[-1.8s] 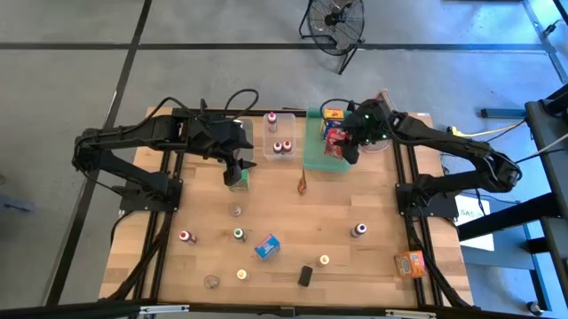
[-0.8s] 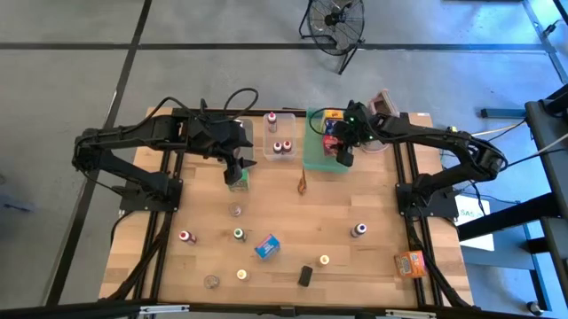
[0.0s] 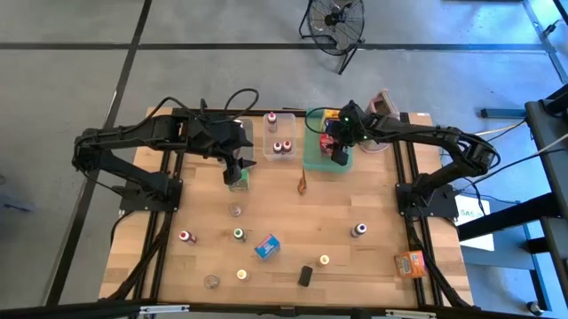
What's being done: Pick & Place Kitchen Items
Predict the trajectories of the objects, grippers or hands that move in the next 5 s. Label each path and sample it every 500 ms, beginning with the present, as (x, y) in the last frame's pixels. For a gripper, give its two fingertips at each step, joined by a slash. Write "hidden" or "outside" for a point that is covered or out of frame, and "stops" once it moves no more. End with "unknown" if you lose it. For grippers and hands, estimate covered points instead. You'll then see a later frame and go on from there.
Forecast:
robot's left gripper: (253, 146)/(256, 163) (253, 147)/(256, 163) (253, 147)/(255, 163) (251, 147)/(254, 164) (246, 150)/(249, 166) (246, 155)/(249, 170) (247, 157)/(250, 172) (237, 167)/(237, 182) (227, 169)/(225, 185) (227, 170)/(225, 185) (226, 178)/(223, 194)
robot's right gripper: (327, 148)/(329, 141) (327, 149)/(330, 140) (327, 145)/(330, 135) (325, 135)/(330, 126) (329, 146)/(329, 135) (340, 180)/(335, 171) (335, 191)/(334, 179) (314, 183)/(319, 172) (305, 209)/(309, 201) (303, 203)/(312, 192) (297, 195)/(308, 186)

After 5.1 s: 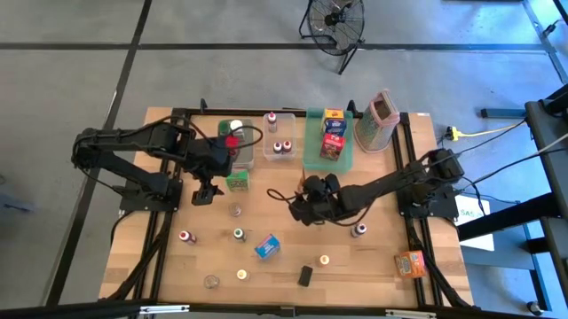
small amber bottle: (302, 183) hidden (295, 189) (281, 183) (273, 178) (272, 174) (272, 174) (273, 174) (269, 156) (245, 126) (244, 118)
robot's left gripper: (226, 178)/(223, 194) (225, 180)/(223, 196) (226, 176)/(225, 193) (241, 169)/(239, 186) (262, 159)/(261, 178) (268, 160)/(268, 178) (272, 161)/(273, 175) (274, 168)/(274, 168) (270, 153)/(270, 153) (238, 116)/(238, 116) (246, 117)/(246, 117)
robot's right gripper: (295, 192)/(307, 184) (296, 184)/(306, 177) (300, 193)/(300, 192) (276, 184)/(276, 184) (278, 180)/(278, 180) (276, 175)/(276, 175) (277, 174)/(277, 174) (279, 172)/(279, 171) (291, 178)/(292, 169) (306, 191)/(306, 182) (304, 193)/(304, 184)

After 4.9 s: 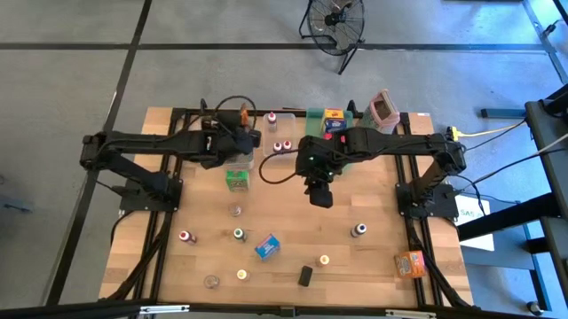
small amber bottle: (244, 118) (245, 119) (245, 121) (246, 123) (247, 128) (248, 131) (248, 132) (248, 134) stops
robot's left gripper: (241, 116)/(241, 116) (243, 119)/(243, 119) (242, 121)/(242, 121) (243, 120)/(243, 120) (245, 126)/(245, 126) (248, 128)/(248, 128) (250, 130)/(251, 131) (245, 123)/(250, 125) (243, 118)/(247, 122) (239, 167)/(240, 172) (234, 188)/(235, 192)
robot's right gripper: (305, 194)/(305, 186) (304, 192)/(304, 183) (301, 187)/(302, 179) (301, 185)/(301, 176) (302, 183)/(303, 175) (302, 181)/(303, 173) (302, 181)/(302, 172) (301, 181)/(302, 172) (300, 180)/(301, 172) (298, 188)/(299, 179) (296, 203)/(297, 194)

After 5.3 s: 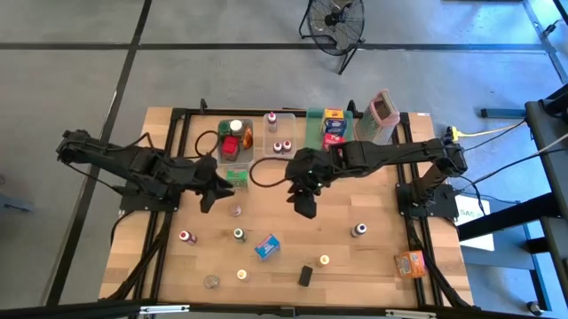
robot's left gripper: (233, 188)/(234, 194) (226, 200)/(221, 213) (208, 214)/(199, 225) (181, 224)/(170, 234) (179, 223)/(169, 234) (185, 225)/(174, 234) (188, 227)/(178, 236) (190, 232)/(180, 242) (188, 233)/(179, 244) (190, 230)/(181, 240) (191, 229)/(182, 239)
robot's right gripper: (288, 202)/(289, 193) (274, 197)/(277, 188) (271, 209)/(274, 201) (264, 212)/(267, 204) (253, 220)/(255, 211) (251, 226)/(252, 216) (251, 229)/(252, 219) stops

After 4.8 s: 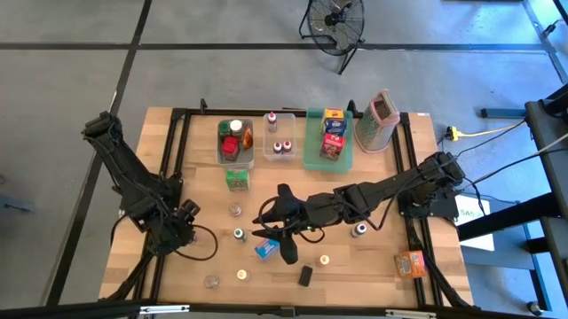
purple bottle with red cap: (187, 237) hidden hidden hidden hidden hidden (191, 214) (227, 188) (251, 175) (260, 165) (267, 161)
robot's left gripper: (192, 229)/(183, 239) (190, 232)/(181, 242) (190, 234)/(181, 244) (190, 235)/(183, 243) (186, 230)/(181, 238) (177, 217)/(172, 226) (186, 209)/(183, 219) (233, 180)/(233, 191) (250, 169)/(251, 179) (256, 160)/(257, 170) (263, 155)/(265, 166)
robot's right gripper: (253, 233)/(253, 222) (253, 233)/(253, 223) (253, 233)/(253, 223) (253, 233)/(254, 222) (252, 232)/(253, 222) (253, 240)/(252, 229) (257, 231)/(256, 217) (263, 211)/(264, 193) (264, 184)/(268, 167) (263, 176)/(268, 153) (264, 171)/(268, 150)

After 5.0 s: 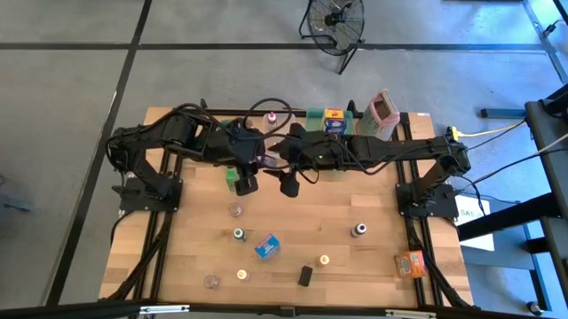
purple bottle with red cap: (267, 161) (268, 161) (268, 162) (268, 162) (264, 159) (264, 158) (263, 154) (262, 146) (261, 141) (261, 144) (261, 148)
robot's left gripper: (263, 155)/(265, 166) (266, 156)/(268, 167) (265, 157)/(267, 167) (265, 154)/(267, 167) (261, 147)/(264, 162) (251, 137)/(256, 155) (226, 130)/(233, 150) (225, 128)/(233, 149) (239, 130)/(248, 153) (257, 134)/(263, 157) (268, 139)/(272, 163)
robot's right gripper: (264, 171)/(268, 150) (264, 170)/(267, 154) (266, 170)/(267, 159) (265, 170)/(267, 159) (265, 169)/(267, 158) (265, 169)/(267, 158) (265, 166)/(266, 155) (262, 156)/(264, 145) (261, 154)/(263, 141) (261, 157)/(262, 144) (262, 162)/(262, 149)

